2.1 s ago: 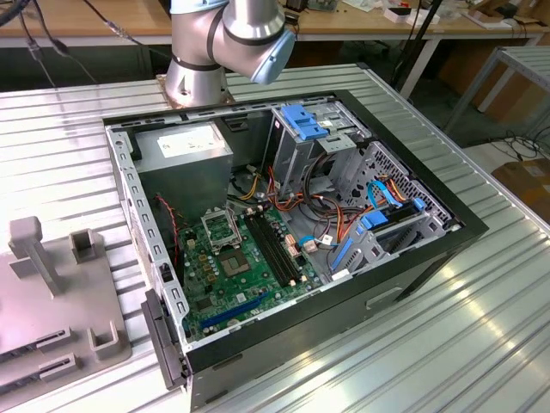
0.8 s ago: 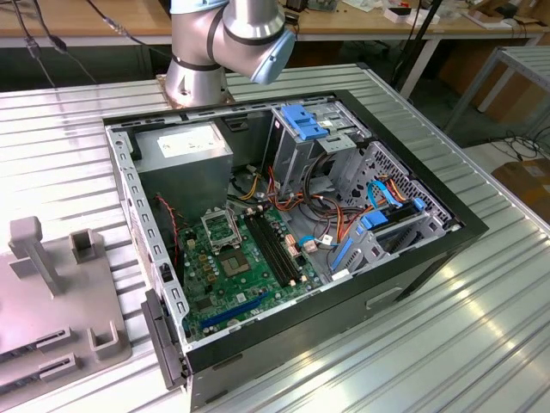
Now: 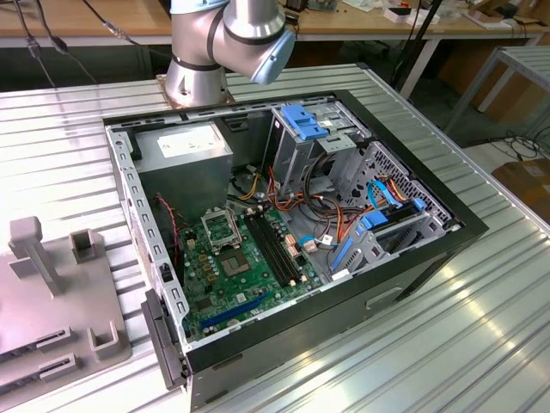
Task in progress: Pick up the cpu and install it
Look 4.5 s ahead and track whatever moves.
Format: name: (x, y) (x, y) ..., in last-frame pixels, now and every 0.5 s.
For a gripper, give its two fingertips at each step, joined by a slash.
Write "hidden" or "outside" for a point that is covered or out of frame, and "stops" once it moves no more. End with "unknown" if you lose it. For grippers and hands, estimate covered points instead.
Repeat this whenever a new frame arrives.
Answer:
gripper: outside outside outside outside outside outside outside (4, 213)/outside (22, 209)/outside (37, 206)/outside

